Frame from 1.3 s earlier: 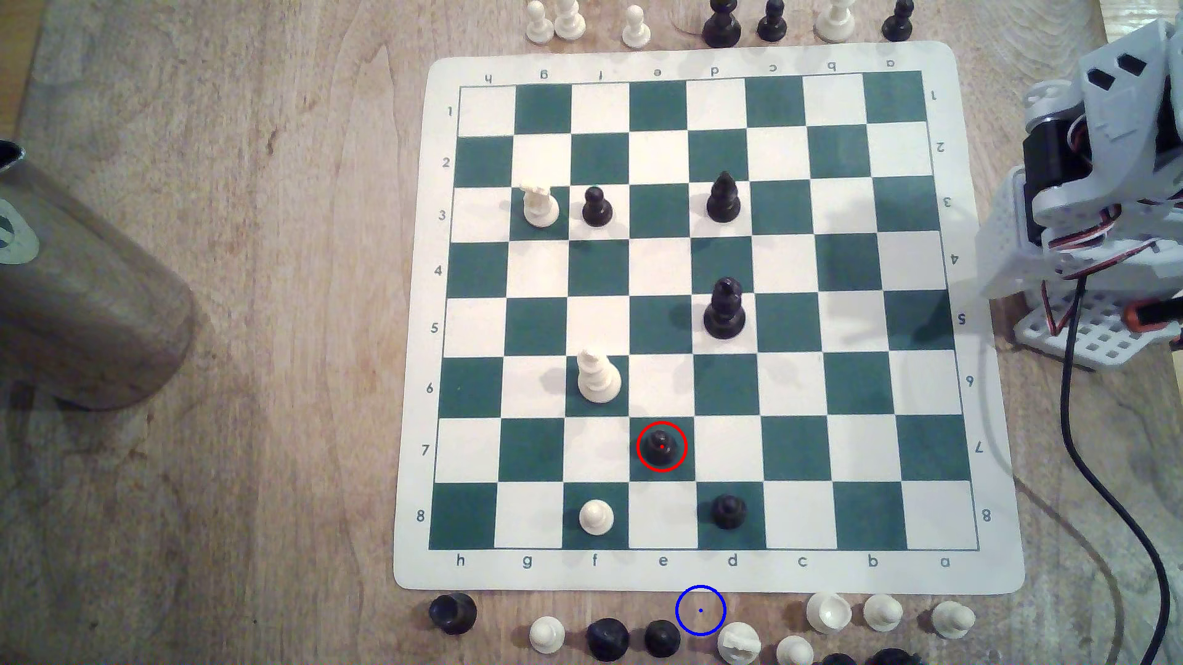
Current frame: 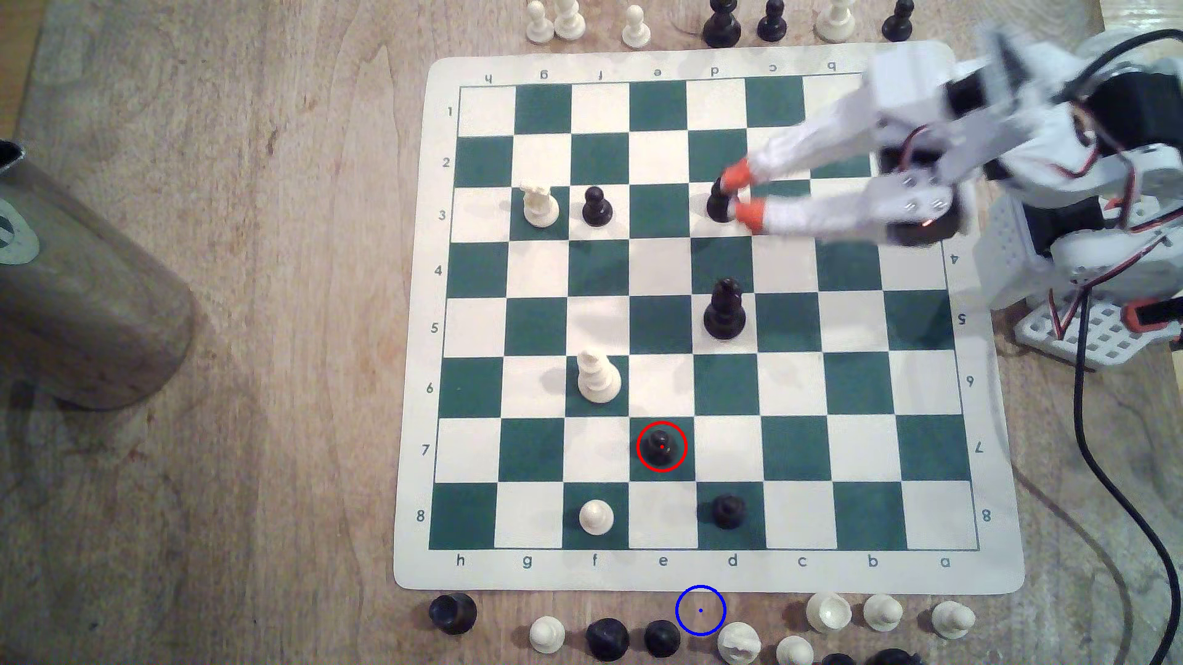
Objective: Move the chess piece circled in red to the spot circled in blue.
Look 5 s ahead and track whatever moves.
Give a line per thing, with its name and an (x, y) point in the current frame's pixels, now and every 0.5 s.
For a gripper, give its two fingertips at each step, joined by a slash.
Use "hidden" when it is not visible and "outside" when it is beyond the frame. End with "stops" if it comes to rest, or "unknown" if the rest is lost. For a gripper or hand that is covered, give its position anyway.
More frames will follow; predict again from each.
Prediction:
black pawn: (662, 447) (662, 447) (662, 447) (662, 447) (662, 447) (662, 447) (661, 446) (660, 445) (669, 484) (683, 550) (697, 606)
gripper: (722, 202)/(724, 211) (766, 267)/(777, 294) (760, 349)/(774, 378) (704, 401)/(717, 429) (667, 426)/(678, 452) (647, 426)/(656, 450) (647, 432)/(655, 454) (650, 436)/(654, 447) (623, 427)/(627, 438) (657, 531)/(663, 542) (687, 598)/(694, 608)

